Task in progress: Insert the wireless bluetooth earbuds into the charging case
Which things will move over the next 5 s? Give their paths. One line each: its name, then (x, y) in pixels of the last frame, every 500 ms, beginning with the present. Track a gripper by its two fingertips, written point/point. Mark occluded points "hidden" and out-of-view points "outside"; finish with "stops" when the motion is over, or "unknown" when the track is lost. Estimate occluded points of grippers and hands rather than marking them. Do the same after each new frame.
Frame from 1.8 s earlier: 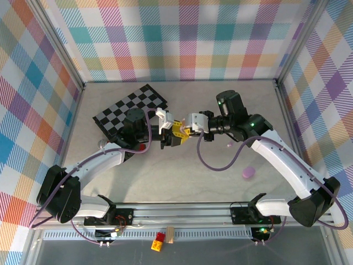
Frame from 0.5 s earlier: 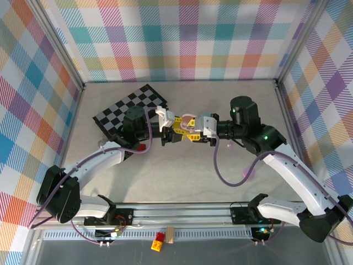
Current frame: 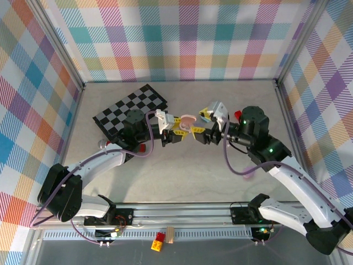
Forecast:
pink charging case: (188, 123) (187, 121) (187, 120) (186, 118) (185, 116) (184, 117) (183, 123) (176, 142) stops
robot's left gripper: (185, 124)/(187, 131) (185, 124)/(187, 132) (184, 122)/(186, 129) (185, 117)/(187, 123) (185, 115)/(187, 122) (183, 113)/(188, 127) (169, 123)/(178, 140) (159, 124)/(171, 139) (164, 126)/(175, 142) (174, 132)/(184, 148) (177, 133)/(186, 149)
robot's right gripper: (191, 128)/(199, 114) (179, 113)/(186, 109) (185, 121)/(192, 119) (186, 118)/(191, 122) (184, 113)/(185, 116) (185, 114)/(185, 116) (185, 122)/(187, 124) (173, 141)/(176, 143) (179, 131)/(193, 135) (233, 150)/(250, 162) (243, 166)/(254, 179)

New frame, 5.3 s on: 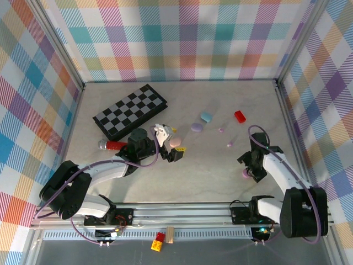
purple charging case: (248, 172) (246, 172) (245, 171) (243, 171) (235, 160) (220, 152) (216, 147) (215, 147) (214, 146) (209, 144) (204, 141)
robot's left gripper: (177, 132)/(186, 148) (177, 132)/(186, 148) (177, 132)/(186, 149) (177, 133)/(187, 149) (198, 140)/(205, 157) (211, 144)/(216, 159) (210, 141)/(215, 153) (211, 143)/(215, 152) (212, 144)/(215, 151) (208, 143)/(211, 150) (199, 136)/(201, 142)
robot's right gripper: (243, 164)/(254, 176) (246, 164)/(253, 173) (243, 163)/(251, 172) (243, 165)/(248, 171) (235, 154)/(239, 161) (220, 147)/(223, 154) (215, 143)/(217, 150) (214, 142)/(216, 149) (214, 141)/(217, 151) (218, 133)/(230, 146) (206, 139)/(218, 127)

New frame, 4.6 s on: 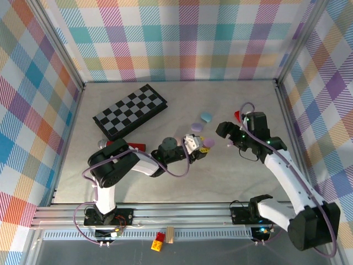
purple charging case: (208, 143) (203, 141) (197, 138) (196, 135) (191, 131) stops
robot's left gripper: (206, 141)/(209, 147) (199, 136)/(201, 143) (198, 138)/(200, 145) (198, 138)/(200, 145) (189, 135)/(191, 141) stops
robot's right gripper: (218, 130)/(231, 139) (203, 142)/(214, 128) (201, 140)/(212, 124) (202, 132)/(216, 116) (235, 118)/(246, 122) (231, 138)/(236, 144) (230, 140)/(234, 144) (228, 142)/(231, 144) (229, 143)/(231, 144) (218, 132)/(220, 132) (202, 128)/(204, 126)

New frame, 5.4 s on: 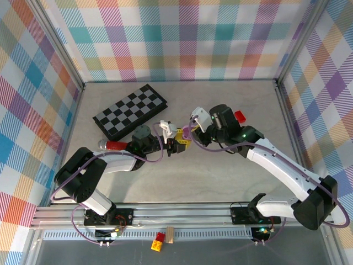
robot's right gripper: (193, 131)/(195, 129) (194, 132)/(195, 130) (193, 135)/(195, 133) (191, 136)/(196, 131) (213, 125)/(222, 122) (223, 126)/(229, 132) (220, 127)/(224, 134) (220, 128)/(222, 134) (220, 126)/(222, 130) stops

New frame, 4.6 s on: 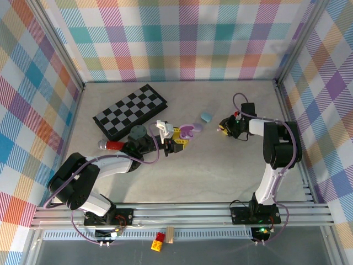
purple charging case: (186, 131) (186, 132) (185, 132) (186, 131) (189, 126) stops
purple earbud: (190, 134) (190, 135) (189, 135) (190, 133) (192, 128) (192, 128) (192, 128) hidden hidden (194, 127) hidden
purple earbud: (219, 130) (219, 130) (217, 129) (213, 128) (201, 128) (194, 126) (189, 126) (188, 126) (187, 128) (188, 128) hidden
robot's left gripper: (185, 133)/(188, 140) (185, 133)/(188, 140) (183, 134)/(186, 140) (185, 132)/(188, 138) (187, 127)/(190, 134) (188, 126)/(191, 132) stops
robot's right gripper: (220, 126)/(222, 129) (220, 128)/(222, 130) (219, 129)/(220, 130) (214, 125)/(216, 126) (202, 124)/(203, 125) (193, 124)/(195, 125) (190, 124)/(192, 124) (189, 125)/(191, 126) (187, 125)/(191, 126) (189, 118)/(196, 119) (185, 117)/(192, 119)

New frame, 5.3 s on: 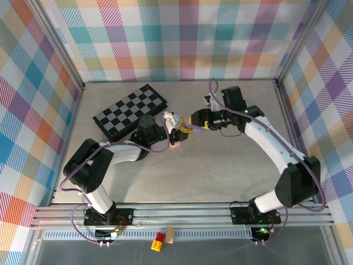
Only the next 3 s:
purple charging case: (190, 123) (190, 120) (189, 118) (199, 125) (204, 137) (206, 146) (207, 146)
robot's left gripper: (188, 123)/(191, 129) (188, 120)/(191, 126) (188, 117)/(191, 124) (186, 115)/(193, 130) (180, 138)/(185, 155) (156, 127)/(169, 140) (111, 136)/(130, 137)
robot's right gripper: (190, 122)/(197, 124) (194, 119)/(200, 125) (190, 116)/(192, 122) (196, 121)/(196, 123) (205, 142)/(207, 145) (212, 138)/(223, 145) (233, 129)/(251, 130)

